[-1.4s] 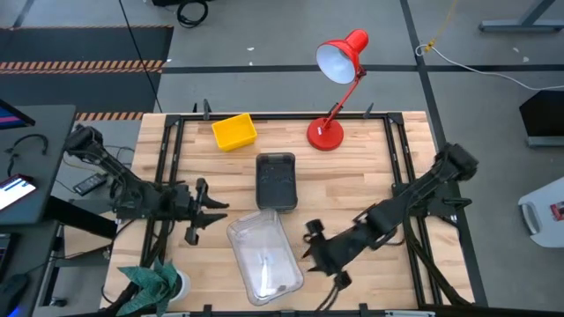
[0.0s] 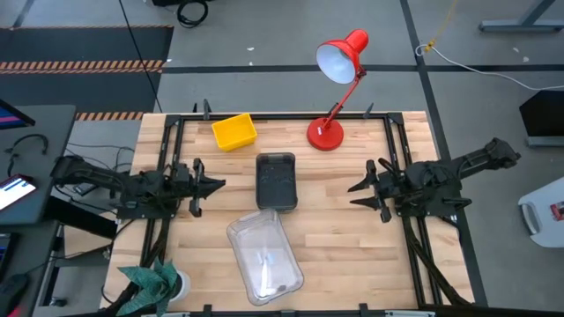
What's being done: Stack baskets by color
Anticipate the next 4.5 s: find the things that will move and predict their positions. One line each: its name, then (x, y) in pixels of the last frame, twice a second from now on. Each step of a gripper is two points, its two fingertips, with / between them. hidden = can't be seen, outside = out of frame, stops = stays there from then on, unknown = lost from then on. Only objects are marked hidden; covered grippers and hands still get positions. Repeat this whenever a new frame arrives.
robot's left gripper: (225, 183)/(225, 183) (226, 171)/(226, 171) (225, 176)/(225, 176) (226, 181)/(226, 182) (226, 181)/(226, 182) (223, 184)/(223, 185) (219, 177)/(219, 179) stops
robot's right gripper: (350, 202)/(347, 191) (347, 186)/(346, 180) (346, 182)/(345, 180) (346, 176)/(346, 174) stops

